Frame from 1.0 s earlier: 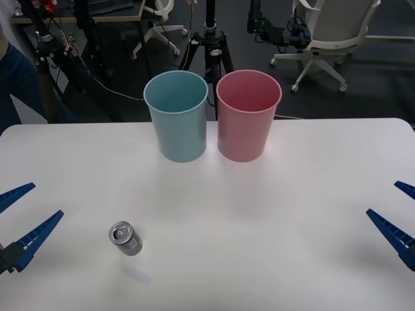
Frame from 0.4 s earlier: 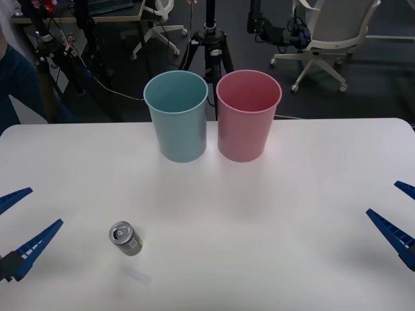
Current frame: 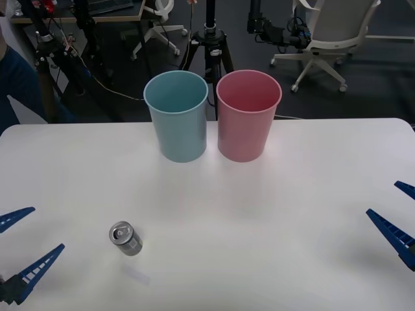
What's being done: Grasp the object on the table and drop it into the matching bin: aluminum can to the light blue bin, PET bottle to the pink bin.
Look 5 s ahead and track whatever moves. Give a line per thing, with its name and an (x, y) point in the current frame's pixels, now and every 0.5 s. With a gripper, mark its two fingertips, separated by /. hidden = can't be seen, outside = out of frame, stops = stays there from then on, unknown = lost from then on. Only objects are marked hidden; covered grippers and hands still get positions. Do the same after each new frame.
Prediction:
silver aluminum can: (126, 238) (126, 238) (126, 238) (126, 238) (126, 238) (123, 236) (116, 229) (102, 220) (82, 197) (74, 163) (91, 124)
robot's left gripper: (59, 245)/(31, 211) (83, 266)/(58, 230) (110, 267)/(88, 232) (131, 253)/(107, 222) (144, 246)/(120, 216) (140, 235)/(127, 220) (134, 227)/(132, 225) (116, 215)/(114, 213) (95, 189)/(93, 187) (89, 157)/(87, 155) (86, 106)/(84, 104)

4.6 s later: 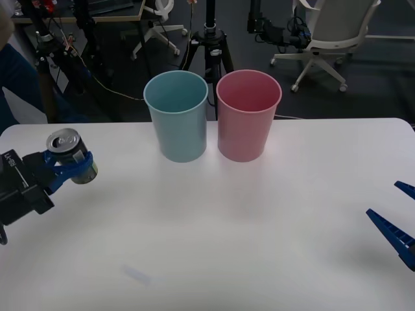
silver aluminum can: (73, 156) (96, 116) (119, 76) (142, 46) (161, 56) (169, 58) hidden hidden hidden hidden hidden
robot's left gripper: (88, 148)/(86, 146) (91, 96)/(89, 94) (125, 50)/(124, 48) (154, 39)/(152, 38) (172, 50)/(170, 49) (181, 54)/(171, 49) (192, 59)/(162, 43) (186, 57)/(156, 41) (153, 72)/(125, 51) (124, 108)/(96, 84) (102, 164)/(76, 138)

